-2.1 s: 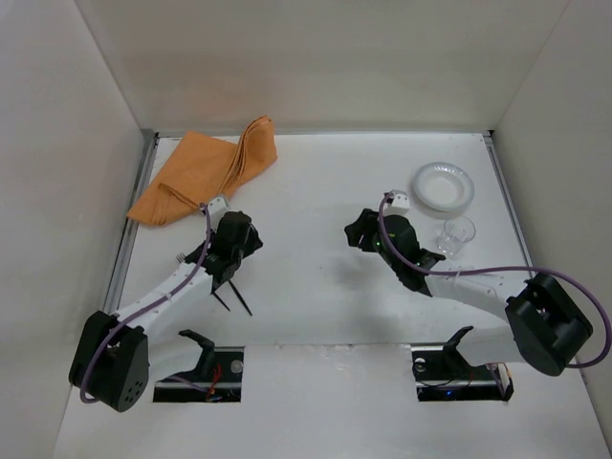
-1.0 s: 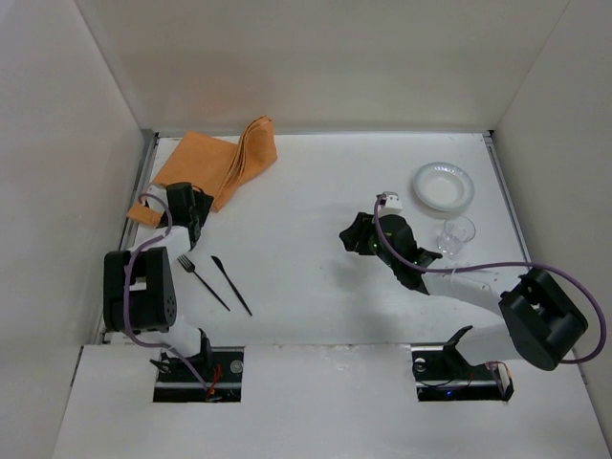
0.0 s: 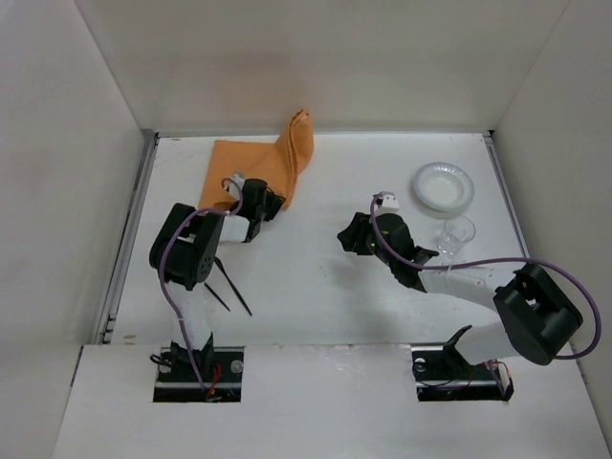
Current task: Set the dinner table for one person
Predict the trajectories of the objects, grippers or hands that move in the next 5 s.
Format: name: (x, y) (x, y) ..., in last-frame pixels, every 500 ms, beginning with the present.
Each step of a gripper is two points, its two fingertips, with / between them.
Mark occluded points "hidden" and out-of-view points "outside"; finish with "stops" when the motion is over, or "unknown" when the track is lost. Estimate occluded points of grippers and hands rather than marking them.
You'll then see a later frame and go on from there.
orange cloth placemat: (258, 169) (301, 183) (301, 183) (301, 183) (301, 183) (302, 183) (306, 188) (317, 196) stops
robot's left gripper: (281, 203)/(284, 200) (323, 222)/(333, 212) (267, 224)/(277, 211) (229, 239)/(238, 224) (225, 247)/(234, 232) (226, 247)/(234, 232) (229, 239)/(235, 227) (234, 236)/(235, 233) (220, 237)/(222, 233) (267, 252)/(277, 245) (317, 267)/(330, 261)
robot's right gripper: (339, 234)/(352, 235) (350, 224)/(367, 228) (338, 219)/(353, 228) (318, 213)/(329, 221) (319, 216)/(327, 223) (322, 218)/(322, 218) (350, 208)/(350, 208) (381, 229)/(381, 229) (390, 236)/(404, 245) (358, 252)/(373, 259) (360, 228)/(361, 229)

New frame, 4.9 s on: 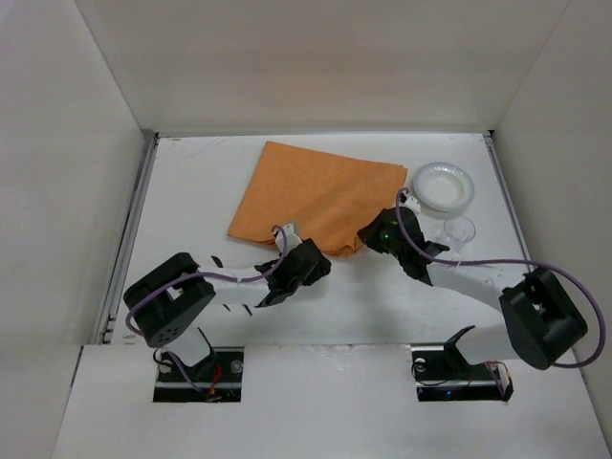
orange cloth placemat: (319, 199) (321, 201) (323, 204) (325, 207) (325, 208) (325, 208) (319, 211) (318, 212) (318, 212) (319, 212) (327, 220)
robot's left gripper: (316, 268)/(329, 262) (341, 256)/(347, 252) (363, 260)/(370, 256) (324, 250)/(336, 244) (236, 242)/(248, 230) (234, 244)/(239, 240) (230, 245)/(232, 243) (220, 251)/(228, 244) (263, 230)/(272, 224) (244, 246)/(252, 240) (241, 263)/(250, 256)
robot's right gripper: (360, 232)/(360, 232) (363, 224)/(369, 228) (378, 233)/(390, 240) (382, 237)/(395, 244) (375, 238)/(391, 244) (367, 249)/(384, 254) (366, 254)/(383, 258) (370, 256)/(389, 260) (373, 261)/(390, 266) (383, 256)/(383, 256) (397, 259)/(399, 260)

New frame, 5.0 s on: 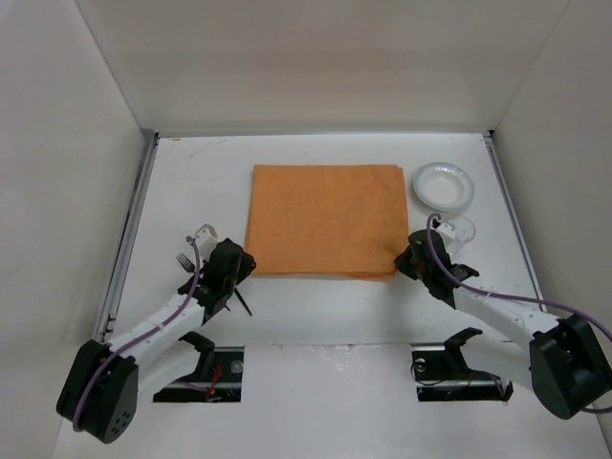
clear drinking glass: (456, 235) (456, 235) (456, 235) (456, 235) (456, 235) (456, 235) hidden (456, 235) (456, 235) (452, 234) (408, 197)
robot's left gripper: (241, 263)/(250, 256) (238, 273)/(249, 264) (244, 267)/(247, 265) (242, 268)/(245, 266) (235, 273)/(240, 269) (231, 266)/(240, 259) (275, 249)/(285, 246) (296, 250)/(307, 249) (292, 247)/(303, 245) (291, 247)/(302, 245) (274, 244)/(284, 240)
robot's right gripper: (397, 259)/(400, 260) (401, 245)/(416, 254) (351, 252)/(351, 252) (335, 256)/(335, 256) (341, 260)/(342, 260) (348, 259)/(353, 260) (415, 204)/(417, 205) (484, 208)/(490, 214) (476, 232)/(485, 242) (469, 239)/(469, 239) (431, 191)/(431, 191)

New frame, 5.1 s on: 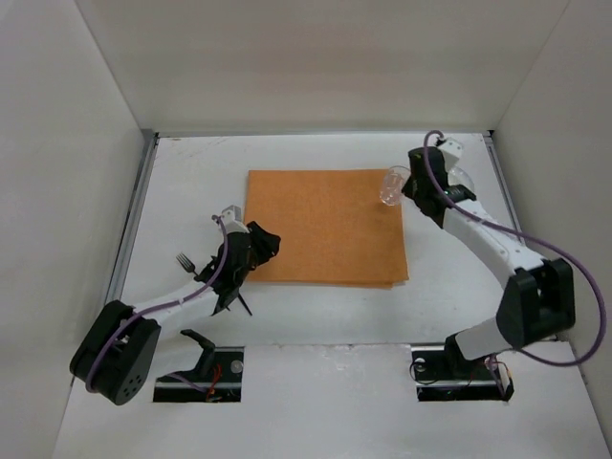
clear drinking glass: (395, 186) (379, 181) stops
white plate: (443, 186) (443, 186) (443, 186) (443, 186) (443, 186) (443, 186) (443, 186) (445, 185) (436, 181) (386, 188) (326, 215)
robot's left gripper: (268, 242)/(278, 237) (263, 242)/(273, 237) (263, 244)/(274, 239) (264, 245)/(274, 240) (264, 245)/(275, 240) (266, 246)/(276, 241) (267, 246)/(277, 241) (267, 247)/(278, 241) (268, 248)/(279, 243) (265, 246)/(276, 240) (250, 240)/(263, 232)
robot's right gripper: (415, 185)/(415, 185) (394, 167)/(394, 167) (390, 177)/(391, 177) (384, 172)/(400, 176) (419, 167)/(433, 176) (452, 201)/(458, 215) (448, 205)/(450, 215) (450, 203)/(450, 204) (460, 194)/(460, 195) (384, 208)/(385, 209) (342, 223)/(343, 224)

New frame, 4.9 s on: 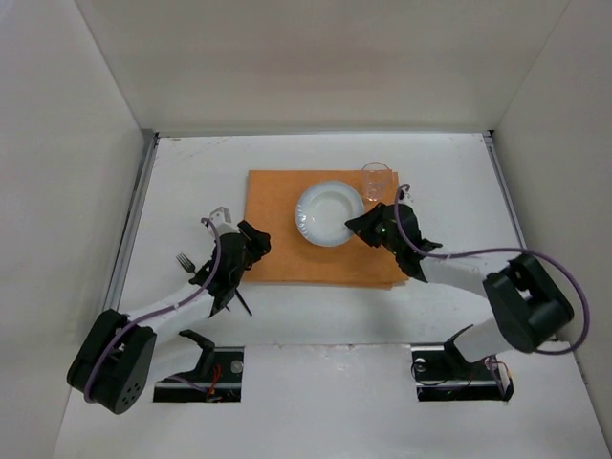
white plate: (329, 213) (322, 218) (319, 224) (317, 232) stops
black knife: (231, 285) (231, 285) (231, 285) (231, 285) (231, 285) (231, 285) (233, 284) (253, 272) (320, 243) (360, 232) (367, 234)
robot's left gripper: (254, 241)/(267, 234) (241, 245)/(254, 237) (227, 255)/(242, 248) (228, 276)/(241, 270) (229, 289)/(240, 283) (232, 292)/(239, 288) (235, 290)/(239, 288) (231, 286)/(235, 284) (309, 242)/(313, 242) (369, 235)/(373, 234) (366, 240)/(370, 240)
robot's right gripper: (347, 222)/(348, 223) (337, 228)/(339, 229) (334, 233)/(335, 234) (331, 242)/(335, 246) (345, 235)/(355, 244) (388, 230)/(390, 232) (406, 212)/(416, 219) (404, 212)/(414, 218) (404, 215)/(415, 222) (411, 215)/(422, 222) (410, 216)/(420, 223)

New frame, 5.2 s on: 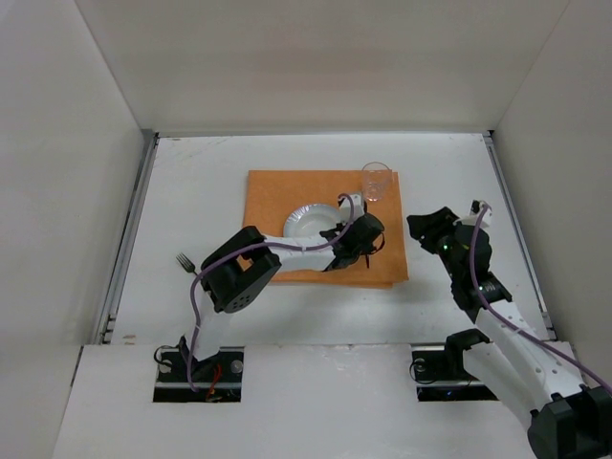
black fork: (203, 281) (203, 281) (203, 281) (203, 281) (205, 278) (238, 251) (273, 223) (273, 227) (269, 231) stops
robot's left gripper: (365, 241)/(369, 241) (342, 240)/(352, 239) (216, 270)/(226, 261) (202, 288)/(209, 280) (206, 282)/(209, 279) (228, 241)/(231, 239) (272, 228)/(275, 227) (272, 229)/(275, 229) (267, 232)/(272, 232) (264, 224)/(275, 225) (230, 234)/(242, 230)
robot's right gripper: (410, 216)/(420, 223) (409, 216)/(419, 223) (396, 222)/(400, 224) (386, 226)/(392, 229) (387, 225)/(393, 227) (387, 226)/(393, 229) (386, 226)/(395, 230) (384, 227)/(393, 230) (383, 226)/(393, 230) (384, 225)/(394, 229) (401, 219)/(403, 220)

